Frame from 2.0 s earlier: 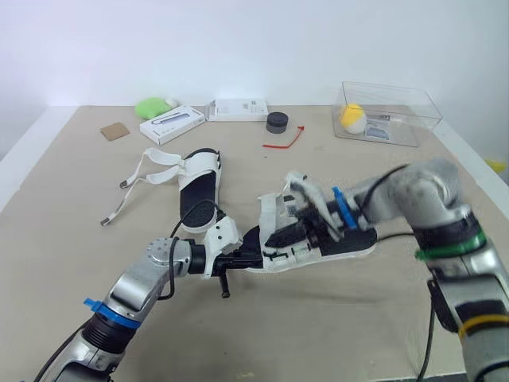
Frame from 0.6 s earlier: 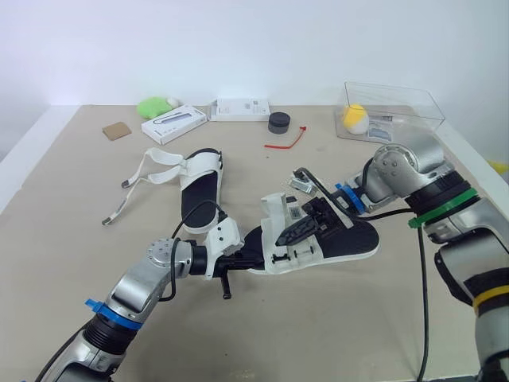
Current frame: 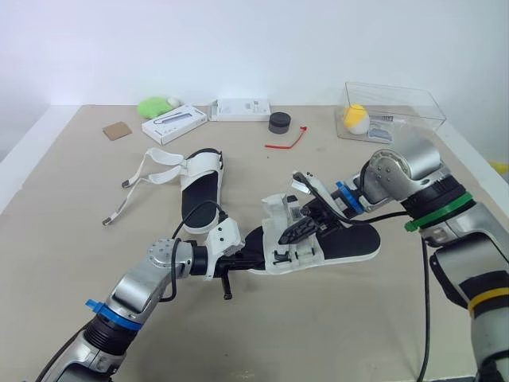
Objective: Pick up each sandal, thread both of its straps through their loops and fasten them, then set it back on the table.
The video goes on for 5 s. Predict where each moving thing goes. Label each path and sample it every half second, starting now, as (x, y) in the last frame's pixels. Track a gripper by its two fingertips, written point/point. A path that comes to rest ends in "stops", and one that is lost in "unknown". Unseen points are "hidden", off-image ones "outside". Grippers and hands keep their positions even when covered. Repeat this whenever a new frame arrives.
right gripper: (278, 242)/(282, 244) (279, 249)/(282, 251) (279, 256)/(282, 259) (274, 240)/(278, 243) (274, 236)/(277, 239) (281, 254)/(284, 256) (277, 241)/(281, 244) (276, 242)/(279, 245) (274, 248)/(277, 250) (270, 242)/(273, 245) (275, 249)/(279, 253)

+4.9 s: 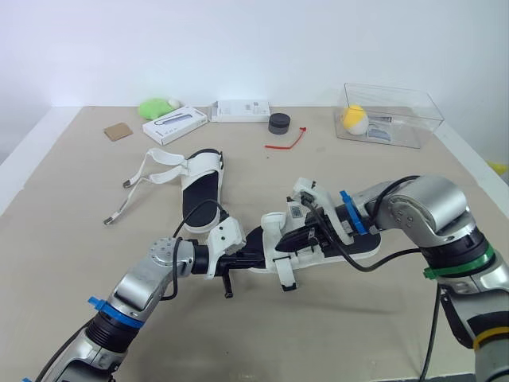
right gripper: (274, 247)/(278, 251) (278, 256)/(287, 262) (282, 265)/(297, 273) (283, 270)/(300, 279) (269, 256)/(280, 263) (255, 243)/(259, 248) (257, 221)/(259, 224) (260, 208)/(262, 211) (259, 209)/(261, 212) (265, 199)/(263, 212) (274, 181)/(265, 212)

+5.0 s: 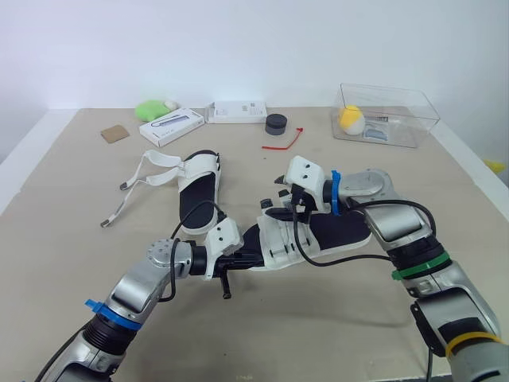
black and white sandal: (303, 234) (304, 235) (301, 235) (301, 235) (300, 228) (393, 185) (398, 206) (402, 215) (395, 208) stops
left gripper: (270, 257)/(270, 261) (271, 257)/(271, 261) (251, 210)/(270, 243) (254, 193)/(274, 226) (254, 190)/(274, 221) (254, 181)/(276, 209) (248, 178)/(270, 207) (212, 163)/(238, 189) (197, 156)/(226, 180) (164, 157)/(197, 179) (180, 163)/(201, 179)
right gripper: (274, 181)/(265, 212) (287, 150)/(279, 193) (317, 180)/(318, 216) (294, 208)/(307, 231) (294, 209)/(303, 221) (398, 162)/(394, 174) (425, 158)/(398, 197) (441, 170)/(420, 205) (439, 157)/(418, 192) (357, 128)/(337, 160) (310, 140)/(298, 174)

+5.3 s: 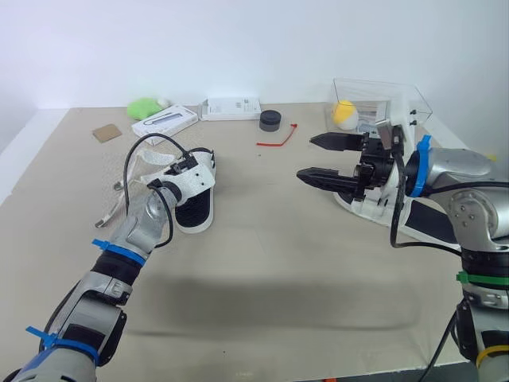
black and white sandal: (396, 208) (396, 208) (395, 206) (394, 205) (394, 205) (394, 205) (394, 205) (390, 203) (389, 204) (384, 203) (382, 202)
black and white sandal: (188, 186) (198, 190) (205, 226) (209, 250) (210, 258) (203, 254) (209, 254) (210, 257) (209, 257) (206, 257) (204, 258)
left gripper: (193, 163)/(202, 177) (207, 166)/(207, 174) (217, 214)/(215, 217) (225, 240)/(216, 246) (230, 232)/(206, 253) (216, 207)/(199, 247) (209, 213)/(198, 258) (195, 212)/(195, 255) (183, 198)/(195, 214) (208, 195)/(197, 207) (208, 190)/(197, 205)
right gripper: (309, 140)/(297, 174) (310, 140)/(297, 173) (311, 159)/(304, 194) (311, 172)/(308, 209) (310, 178)/(307, 214) (296, 204)/(295, 224) (279, 222)/(279, 228) (266, 247)/(266, 251) (256, 259)/(257, 263) (251, 261)/(252, 265) (249, 262)/(250, 266)

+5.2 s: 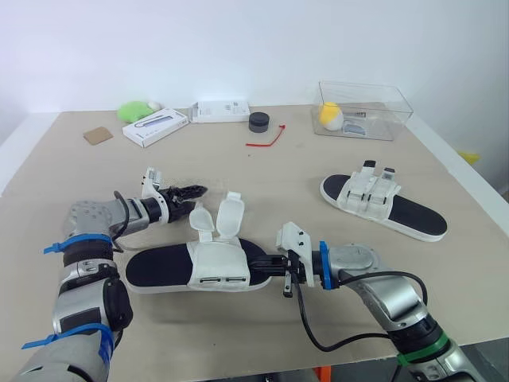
black and white sandal: (203, 258) (201, 258) (201, 261) (201, 265) (199, 268) (195, 269) (194, 271) (194, 269) stops
left gripper: (208, 189)/(197, 205) (202, 167)/(199, 172) (223, 232)/(220, 238) (206, 231)/(208, 265) (186, 235)/(193, 277) (178, 259)/(187, 292) (193, 305)/(204, 345) (203, 289)/(209, 304) (207, 269)/(210, 272) (207, 255)/(209, 258) (205, 260)/(207, 262)
right gripper: (248, 263)/(249, 267) (247, 263)/(248, 267) (247, 263)/(248, 267) (246, 263)/(247, 267) (244, 265)/(244, 269) (241, 267)/(242, 271) stops

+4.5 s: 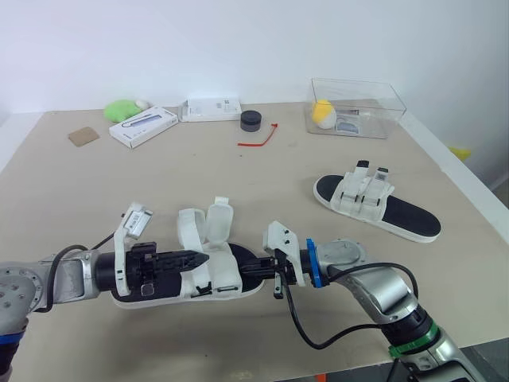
black and white sandal: (192, 267) (192, 267) (191, 268) (190, 270) (188, 275) (188, 276) (187, 276) (188, 278) stops
left gripper: (207, 255)/(209, 258) (205, 260)/(207, 262) (202, 263)/(205, 266) (202, 268)/(204, 271) (203, 279)/(209, 286) (195, 279)/(215, 306) (205, 251)/(212, 259) (196, 277)/(205, 292) (181, 285)/(193, 320) (181, 272)/(182, 318) (198, 302)/(193, 336)

